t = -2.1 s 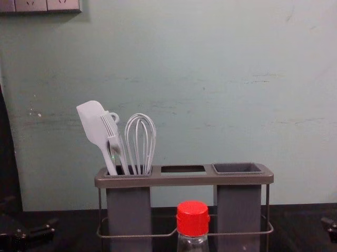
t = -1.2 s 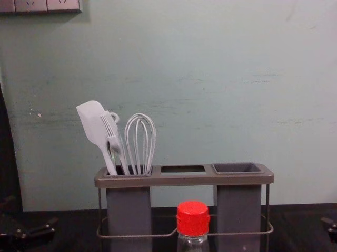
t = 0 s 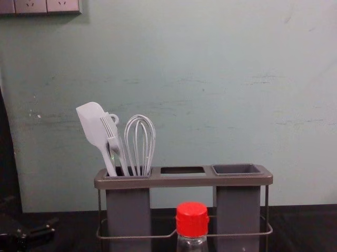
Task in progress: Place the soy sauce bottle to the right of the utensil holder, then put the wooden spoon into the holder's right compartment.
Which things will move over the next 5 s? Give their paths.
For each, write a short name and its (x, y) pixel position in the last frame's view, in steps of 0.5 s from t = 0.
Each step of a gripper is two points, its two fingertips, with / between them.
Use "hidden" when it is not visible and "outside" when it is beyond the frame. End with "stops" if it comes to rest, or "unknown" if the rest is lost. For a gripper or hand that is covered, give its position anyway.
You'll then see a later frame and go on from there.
soy sauce bottle with red cap: (193, 236) (193, 236) (193, 236) (193, 236) (193, 236) (206, 227) (250, 213) (318, 207) (320, 209) (311, 211) (303, 213)
robot's right gripper: outside outside/(336, 222) (200, 250)/(247, 215) (151, 236)/(202, 206) (159, 226)/(192, 206) (172, 211)/(191, 200) (225, 153)/(242, 146) (295, 152)/(311, 147) (306, 155)/(321, 152) (294, 154)/(309, 151) (291, 160)/(306, 158)

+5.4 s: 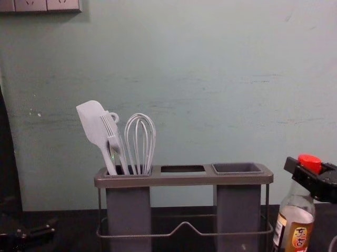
soy sauce bottle with red cap: (296, 214) (292, 214) (288, 214) stops
robot's right gripper: (289, 163)/(303, 162) (283, 168)/(303, 166) (292, 138)/(330, 136) (291, 151)/(331, 144) (273, 232)/(318, 214) outside outside outside outside outside outside

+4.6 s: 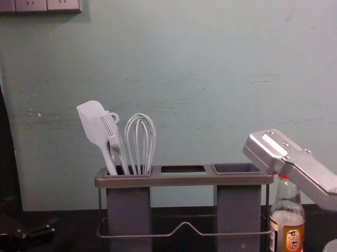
wooden spoon: hidden hidden hidden hidden hidden (299, 237) (313, 200) (326, 156) (329, 142) (323, 142) (297, 131)
robot's right gripper: outside outside outside outside outside outside (281, 222)/(321, 199) (300, 151)/outside (301, 150)/outside (298, 149)/outside (245, 97)/(286, 76)

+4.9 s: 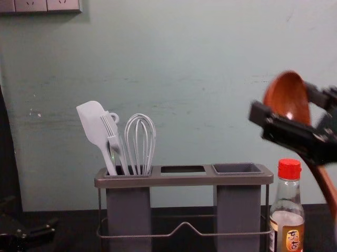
wooden spoon: (305, 144) (264, 80) (251, 89) (238, 98) (230, 112) (230, 133) (231, 149) (232, 162) (229, 179) (228, 183) (228, 183)
robot's right gripper: (256, 115)/(298, 94) (222, 36)/(260, 21) (204, 24)/(238, 14) (200, 36)/(232, 30) (207, 56)/(239, 52) (206, 78)/(236, 73) (208, 94)/(238, 89) (209, 103)/(239, 98) (211, 99)/(246, 94) (222, 28)/(262, 25) (279, 6)/(323, 1)

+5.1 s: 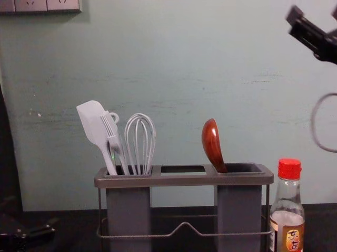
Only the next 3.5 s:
robot's right gripper: (291, 15)/(336, 10) (316, 86)/outside (315, 149)/outside (310, 175)/outside (303, 185)/outside stops

